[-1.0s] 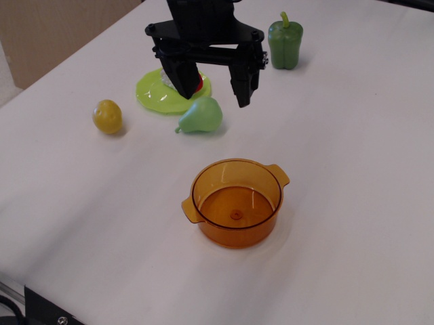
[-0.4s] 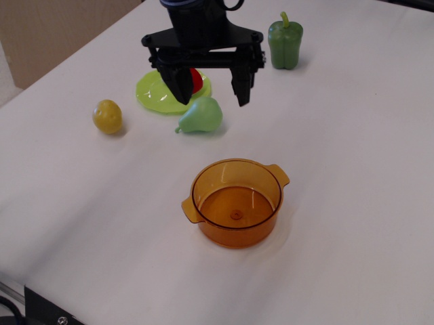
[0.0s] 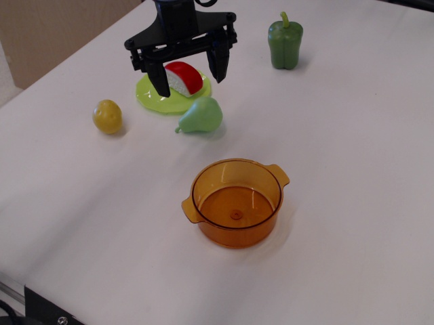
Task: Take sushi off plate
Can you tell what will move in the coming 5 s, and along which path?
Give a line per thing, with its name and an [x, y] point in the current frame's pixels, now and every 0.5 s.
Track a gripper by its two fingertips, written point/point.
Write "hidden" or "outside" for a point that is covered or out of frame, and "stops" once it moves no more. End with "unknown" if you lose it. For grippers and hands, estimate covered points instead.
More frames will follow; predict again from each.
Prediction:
red and white sushi: [182, 79] [182, 79] [182, 79] [182, 79] [181, 83] [180, 99] [180, 122] [173, 148] [138, 182] [147, 170] [151, 168]
black robot gripper: [165, 95]/[219, 82] [170, 80]/[213, 60] [163, 83]/[199, 61] [167, 86]/[200, 66] [168, 92]/[195, 76] [167, 110]/[194, 95] [164, 135]/[198, 119] [155, 163]/[193, 145] [119, 198]/[159, 179] [130, 184]/[164, 166] [128, 164]/[170, 144]

